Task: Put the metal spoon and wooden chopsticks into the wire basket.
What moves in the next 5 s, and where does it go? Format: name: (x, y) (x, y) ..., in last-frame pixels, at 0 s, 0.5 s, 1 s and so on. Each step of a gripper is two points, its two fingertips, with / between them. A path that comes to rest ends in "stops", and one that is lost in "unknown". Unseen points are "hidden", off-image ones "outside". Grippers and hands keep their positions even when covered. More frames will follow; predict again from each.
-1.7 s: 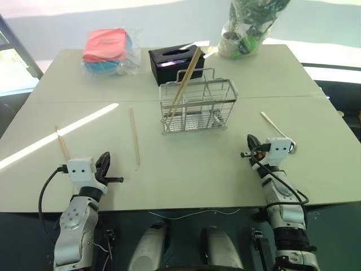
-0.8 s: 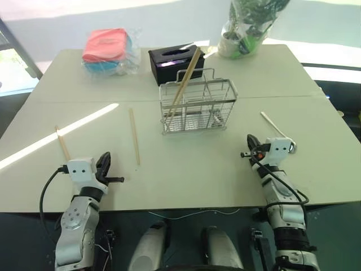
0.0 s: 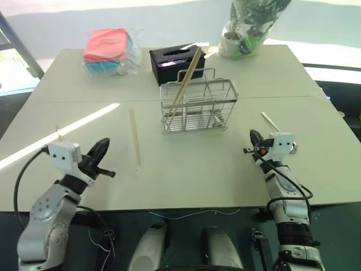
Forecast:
metal spoon: (280, 134) (279, 133) (277, 132) (276, 132) (276, 132) (276, 131) (274, 128) (273, 125) (262, 57) (236, 39) (217, 55)
left gripper: (107, 138)/(109, 139) (132, 138)/(134, 140) (157, 138)/(158, 140) (173, 137)/(174, 139) (170, 133)/(171, 135) (166, 127)/(167, 129) (164, 125)/(165, 127) (161, 123)/(162, 125) (158, 120)/(159, 122) (152, 113)/(153, 116) (150, 110)/(151, 113)
right gripper: (250, 130)/(253, 130) (250, 129)/(252, 128) (250, 128)/(252, 127) (253, 129)/(256, 127) (255, 130)/(269, 126) (257, 130)/(275, 126) (263, 126)/(273, 123) (269, 123)/(271, 121) (260, 55)/(264, 53) (234, 35)/(239, 33) (214, 51)/(220, 50)

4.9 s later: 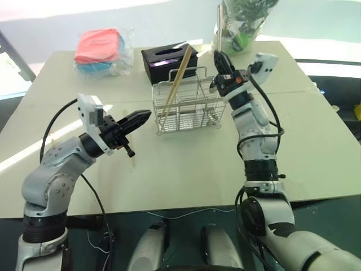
metal spoon: (217, 51) (214, 74) (212, 97) (213, 102) (213, 102) (217, 102) stops
left gripper: (150, 111)/(151, 113) (149, 109)/(150, 112) (147, 108)/(149, 110) (124, 109)/(126, 111) (109, 120)/(111, 121) (115, 126)/(128, 126) (116, 123)/(139, 121) (115, 125)/(139, 123) (122, 127)/(137, 126) (130, 129)/(135, 129) (128, 126)/(131, 126)
right gripper: (214, 52)/(218, 51) (213, 49)/(226, 47) (211, 46)/(233, 42) (252, 16)/(257, 14) (216, 125)/(217, 123) (215, 146)/(216, 143) (211, 145)/(212, 142) (210, 139)/(210, 138) (210, 136)/(210, 134) (209, 133)/(210, 131) (211, 130)/(211, 128)

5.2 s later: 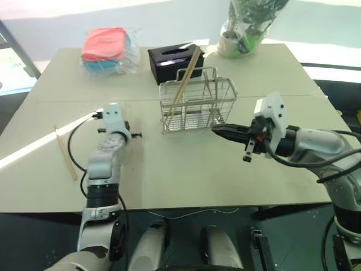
wooden chopstick: (126, 130) (122, 50) (155, 46) (171, 52) (177, 68) (183, 83) (182, 86) stops
left gripper: (124, 121)/(127, 121) (121, 40)/(125, 41) (156, 29)/(159, 30) (170, 28)/(176, 30) (171, 38)/(183, 42) (172, 49)/(190, 55) (151, 27)/(178, 30) (101, 63)/(131, 65) (53, 129)/(86, 125) (38, 155)/(72, 143) (45, 157)/(79, 144)
right gripper: (212, 129)/(212, 127) (220, 108)/(221, 106) (225, 104)/(226, 102) (227, 102)/(228, 100) (226, 102)/(228, 99) (225, 101)/(227, 99) (224, 103)/(226, 100) (215, 128)/(216, 126) (209, 149)/(210, 146) (206, 151)/(207, 148) (205, 150)/(206, 148)

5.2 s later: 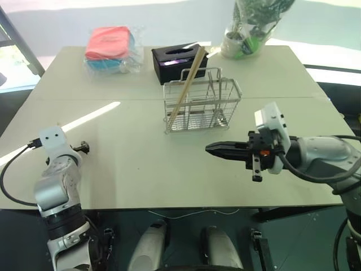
wooden chopstick: (67, 152) (67, 152) (68, 153) (102, 96) (144, 25) (179, 33) (190, 49) (190, 50) (186, 85) (183, 85) (181, 86)
left gripper: (51, 156)/(83, 143) (55, 159)/(82, 148) (66, 155)/(69, 154) (100, 98)/(103, 98) (143, 28)/(146, 29) (178, 37)/(181, 38) (187, 56)/(190, 58) (187, 58)/(190, 59) (183, 53)/(201, 63) (139, 14)/(160, 16) (113, 75)/(116, 76)
right gripper: (205, 150)/(206, 147) (209, 145)/(209, 142) (212, 140)/(212, 138) (219, 124)/(220, 122) (228, 106)/(229, 103) (232, 103)/(234, 101) (235, 98)/(236, 96) (234, 99)/(235, 97) (232, 100)/(234, 98) (237, 103)/(239, 100) (251, 100)/(253, 99)

